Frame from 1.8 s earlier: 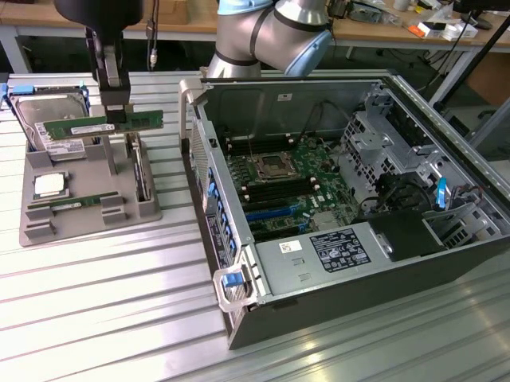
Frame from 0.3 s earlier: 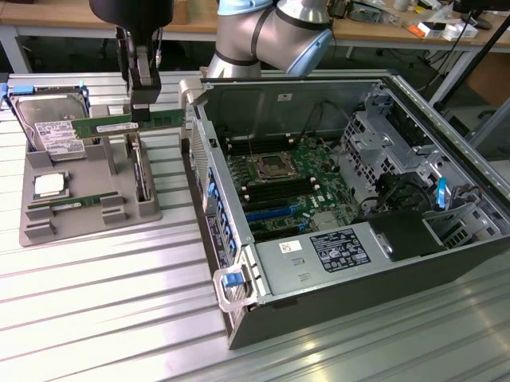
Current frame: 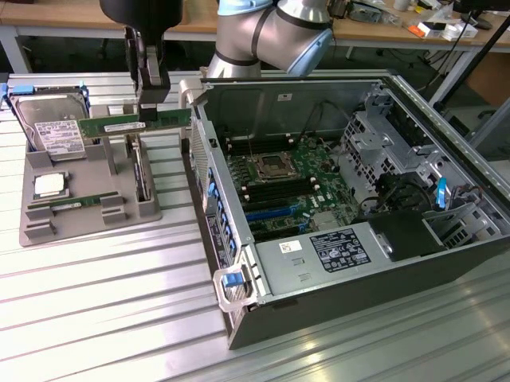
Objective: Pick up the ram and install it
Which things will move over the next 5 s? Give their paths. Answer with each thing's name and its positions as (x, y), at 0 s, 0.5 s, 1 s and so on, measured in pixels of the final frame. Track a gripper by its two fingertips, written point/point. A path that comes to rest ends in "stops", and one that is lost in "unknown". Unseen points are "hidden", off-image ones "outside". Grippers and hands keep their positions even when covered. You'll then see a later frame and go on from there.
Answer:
green RAM stick: (135, 123) (145, 123) (154, 122) (163, 122) (172, 121) (183, 120) (196, 119) (207, 119) (216, 119) (225, 118) (234, 117)
gripper: (147, 117)/(147, 119) (156, 117)/(156, 118) (165, 116)/(165, 117) (173, 116)/(174, 117) (183, 115)/(183, 116) (194, 115)/(194, 116) (205, 114)/(205, 115) (215, 113)/(216, 114) (225, 113)/(225, 114) (233, 112)/(233, 113) (242, 112)/(242, 113)

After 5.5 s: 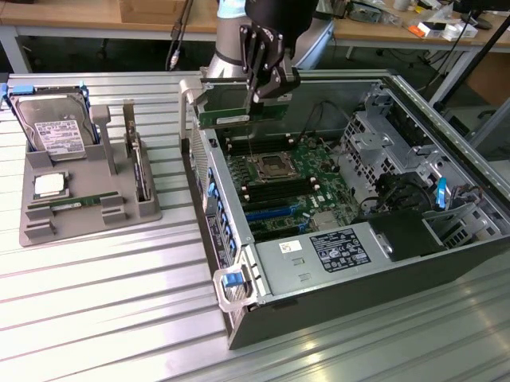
green RAM stick: (243, 116) (252, 116) (262, 115) (270, 115) (283, 114) (294, 114) (304, 113) (315, 112) (325, 111) (334, 111) (337, 111)
gripper: (250, 111)/(250, 112) (261, 110)/(262, 111) (270, 110)/(271, 111) (279, 109)/(279, 110) (290, 109)/(291, 110) (303, 108)/(304, 109) (313, 107)/(313, 108) (323, 107)/(324, 107) (332, 106)/(333, 107) (344, 105)/(345, 106) (345, 105)/(346, 106)

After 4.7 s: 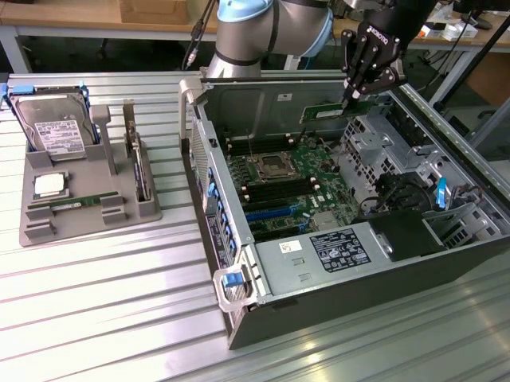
green RAM stick: (337, 111) (337, 111) (337, 111) (336, 113) (334, 116) (333, 119) (332, 121) (331, 123) (330, 125) stops
gripper: (345, 105)/(346, 106) (345, 105)/(346, 106) (345, 106)/(346, 107) (344, 108)/(345, 108) (343, 111)/(343, 112) (342, 113)/(342, 114) (341, 115)/(341, 116) (340, 118)/(340, 118) (339, 119)/(339, 120) (338, 121)/(338, 122) (337, 123)/(338, 124)

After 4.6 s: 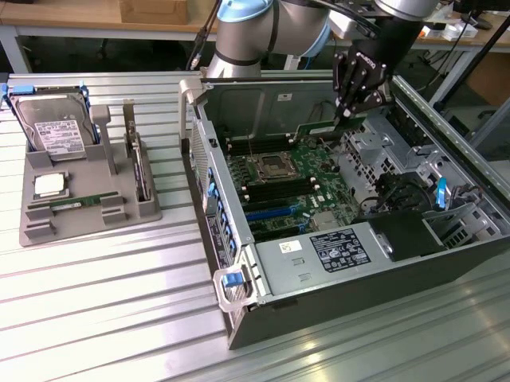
green RAM stick: (329, 127) (328, 129) (328, 131) (327, 132) (327, 134) (326, 136) (325, 138) (324, 140) (323, 141) stops
gripper: (337, 122)/(338, 123) (337, 123)/(337, 124) (336, 125)/(337, 126) (335, 127)/(336, 128) (334, 129)/(335, 130) (333, 131)/(334, 132) (332, 133)/(333, 134) (331, 135)/(332, 136) (331, 136)/(331, 137) stops

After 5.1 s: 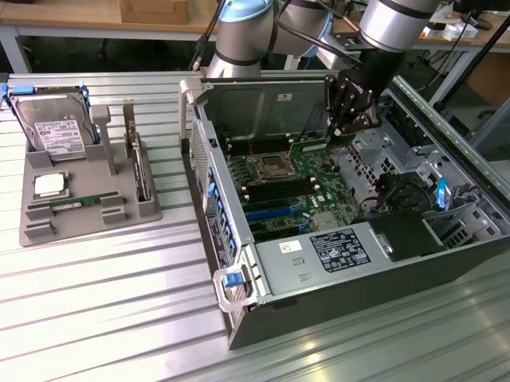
green RAM stick: (322, 145) (321, 147) (320, 148) (319, 150) (319, 151) (318, 152) (317, 153) (314, 153) (310, 154) (309, 157) (308, 160)
gripper: (329, 140)/(330, 140) (328, 141)/(329, 142) (328, 143)/(328, 144) (327, 145)/(327, 146) (326, 146)/(327, 147) (326, 147)/(326, 148) (324, 148)/(325, 149) (321, 148)/(321, 149) (318, 150)/(318, 151) (316, 153)/(317, 154) (316, 155)/(316, 155)

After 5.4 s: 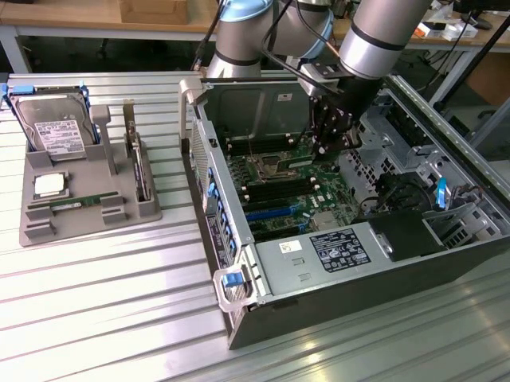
green RAM stick: (307, 162) (306, 164) (305, 165) (305, 166) (304, 167) (303, 169) (303, 170) (302, 171) (300, 173) (297, 175) (294, 176)
gripper: (315, 156)/(315, 157) (314, 159)/(314, 159) (313, 160)/(314, 161) (312, 162)/(313, 163) (312, 163)/(312, 164) (311, 164)/(312, 164) (311, 165)/(311, 166) (310, 166)/(310, 167) (309, 168)/(310, 169) (306, 171)/(307, 172) (301, 173)/(301, 174)

